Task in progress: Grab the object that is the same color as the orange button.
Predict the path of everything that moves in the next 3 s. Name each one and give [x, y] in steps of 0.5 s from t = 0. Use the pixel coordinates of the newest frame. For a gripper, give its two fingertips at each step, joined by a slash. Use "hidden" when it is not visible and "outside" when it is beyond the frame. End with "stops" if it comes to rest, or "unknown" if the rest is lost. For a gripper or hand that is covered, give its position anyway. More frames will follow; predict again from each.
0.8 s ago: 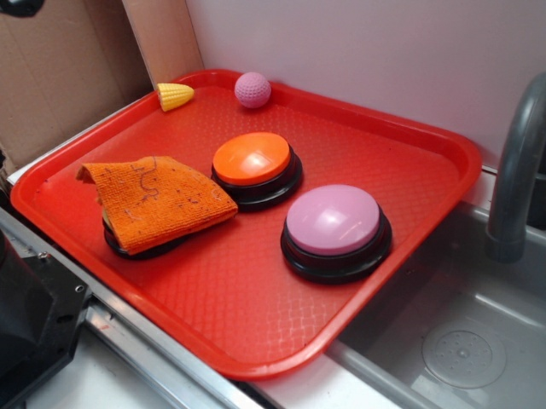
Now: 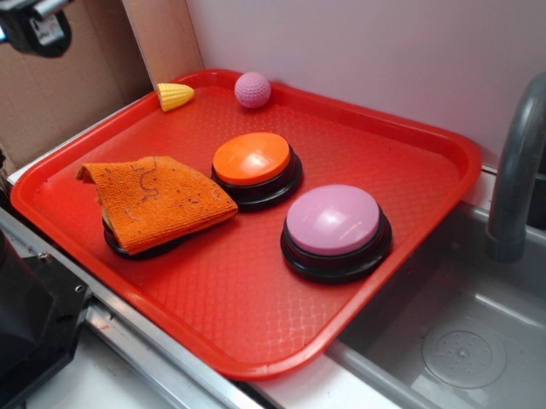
orange cloth: [157, 201] [157, 201] [157, 201] [157, 201] [157, 201] [158, 202] [133, 155]
robot's right gripper: [12, 44]/[58, 53] [55, 106]/[106, 113] [93, 140]/[144, 151] [118, 167]/[169, 183] [125, 180]/[172, 194] [132, 185]/[157, 192] [107, 130]/[124, 133]

